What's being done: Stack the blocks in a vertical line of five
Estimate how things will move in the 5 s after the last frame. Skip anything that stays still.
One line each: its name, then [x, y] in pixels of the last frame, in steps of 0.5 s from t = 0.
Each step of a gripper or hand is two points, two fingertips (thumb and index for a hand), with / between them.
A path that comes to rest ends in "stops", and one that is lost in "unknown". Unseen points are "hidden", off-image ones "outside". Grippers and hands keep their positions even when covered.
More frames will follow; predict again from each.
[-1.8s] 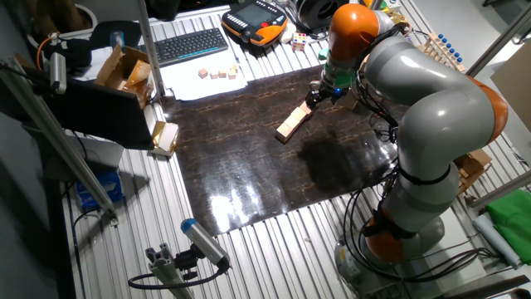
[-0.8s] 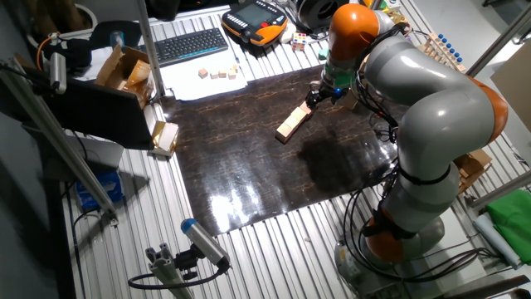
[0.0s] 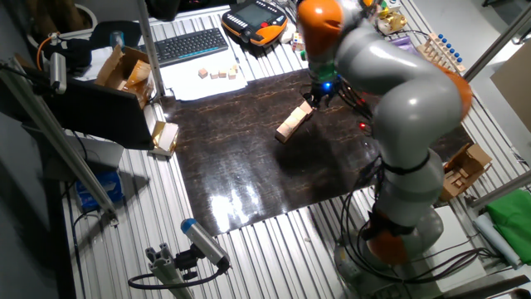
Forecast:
human hand: outside outside outside outside outside outside outside [183, 6]/[188, 11] [175, 9]/[183, 12] [172, 10]/[179, 13] [170, 10]/[176, 13]
gripper: [316, 109]/[325, 105] [321, 107]/[321, 107] [321, 107]/[321, 107] [320, 107]/[320, 107] [319, 107]/[319, 107] [306, 103]/[314, 104] [298, 101]/[312, 104] [301, 98]/[316, 104] [300, 99]/[315, 107] stops

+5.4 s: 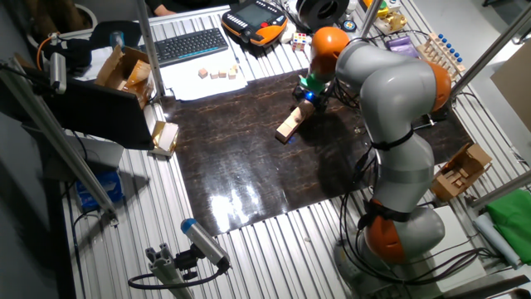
wooden cube block: [304, 110] [304, 110] [306, 108] [308, 101] [311, 97] stops
gripper: [296, 102]/[313, 112] [297, 104]/[311, 113] [298, 105]/[309, 111] [300, 100]/[311, 105] [304, 94]/[315, 99] [304, 93]/[316, 97] stops

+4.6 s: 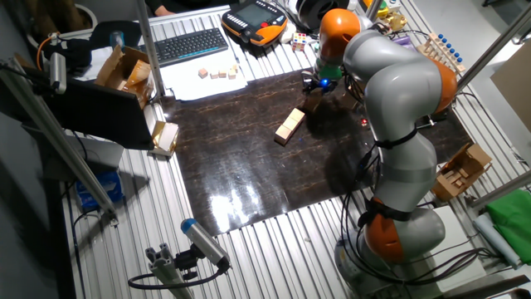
gripper: [306, 94]/[318, 94] [306, 95]/[318, 94] [306, 95]/[318, 94] [306, 95]/[318, 94] [306, 95]/[319, 95] [304, 94]/[321, 94] [305, 92]/[323, 92] [302, 93]/[321, 95] [295, 101]/[314, 106] [291, 105]/[309, 113] [289, 109]/[307, 117]

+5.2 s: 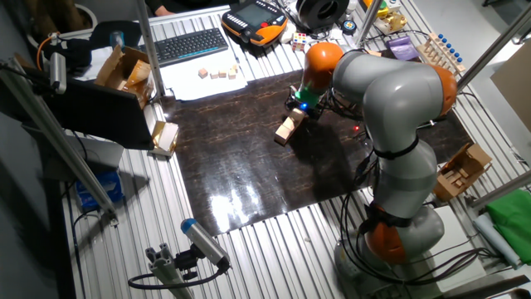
wooden cube block: [296, 118] [297, 118] [297, 119] [298, 118] [299, 117] [303, 112] [313, 104] [315, 100] [317, 97] [319, 91] [318, 85]
gripper: [289, 109]/[307, 118] [288, 112]/[306, 120] [289, 113]/[305, 120] [290, 115]/[303, 121] [291, 115]/[302, 120] [295, 110]/[306, 115] [303, 104]/[315, 107] [306, 100]/[319, 103] [306, 100]/[319, 103] [309, 89]/[321, 93] [308, 85]/[321, 88]

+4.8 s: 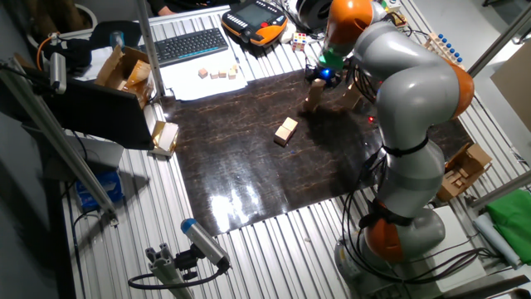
human hand: [169, 11]/[175, 13] [167, 11]/[172, 14] [161, 11]/[166, 15] [158, 12]/[162, 16] stops

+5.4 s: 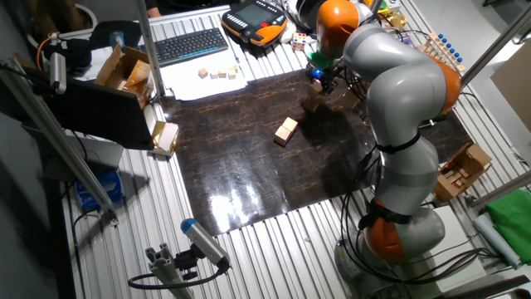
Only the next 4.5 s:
human hand: [158, 12]/[161, 16] [158, 12]/[161, 16] [158, 12]/[161, 16] [158, 12]/[161, 16] [158, 12]/[161, 16] [158, 12]/[161, 16] [159, 12]/[162, 16] [163, 11]/[168, 15] [172, 10]/[178, 13] [169, 11]/[174, 14]
gripper: [311, 84]/[320, 93] [311, 84]/[320, 93] [311, 85]/[319, 93] [310, 83]/[321, 93] [309, 80]/[323, 93] [310, 79]/[324, 93] [306, 86]/[322, 100] [300, 95]/[316, 109] [297, 102]/[314, 114] [296, 103]/[315, 113]

